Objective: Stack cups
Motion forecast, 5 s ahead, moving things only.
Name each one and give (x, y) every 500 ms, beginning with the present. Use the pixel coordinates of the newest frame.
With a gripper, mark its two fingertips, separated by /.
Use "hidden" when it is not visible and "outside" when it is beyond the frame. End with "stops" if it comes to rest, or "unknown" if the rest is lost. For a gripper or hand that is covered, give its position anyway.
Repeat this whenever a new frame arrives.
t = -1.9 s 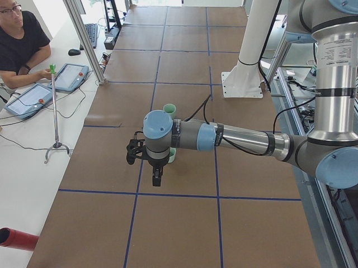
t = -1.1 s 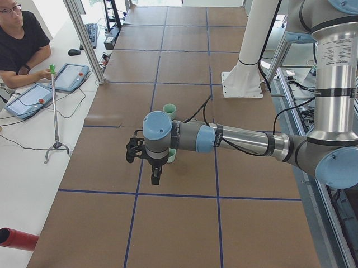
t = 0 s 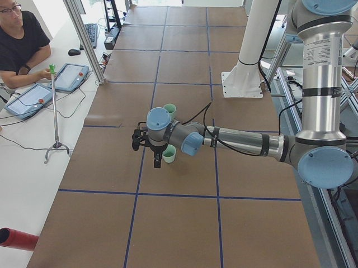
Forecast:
pale green cup: (169, 154) (169, 154) (169, 154) (169, 154) (168, 152) (166, 133) (164, 112) (165, 107) (167, 102) (168, 103) (169, 105)
black robot gripper: (157, 167)/(159, 157) (163, 163)/(164, 154) (168, 164)/(168, 155) (171, 165)/(170, 157) (171, 162)/(170, 155) (170, 141)/(168, 135) (168, 119)/(166, 113) (171, 111)/(167, 107) (173, 105)/(168, 103) stops

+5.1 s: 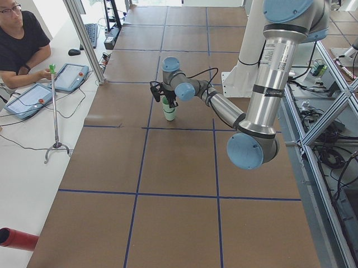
black robot gripper: (174, 107)/(169, 105) (175, 109)/(168, 104) (165, 132)/(162, 125) (154, 157)/(155, 148) (152, 173)/(155, 163) (155, 185)/(157, 174) (158, 196)/(160, 185) (160, 201)/(162, 189) stops

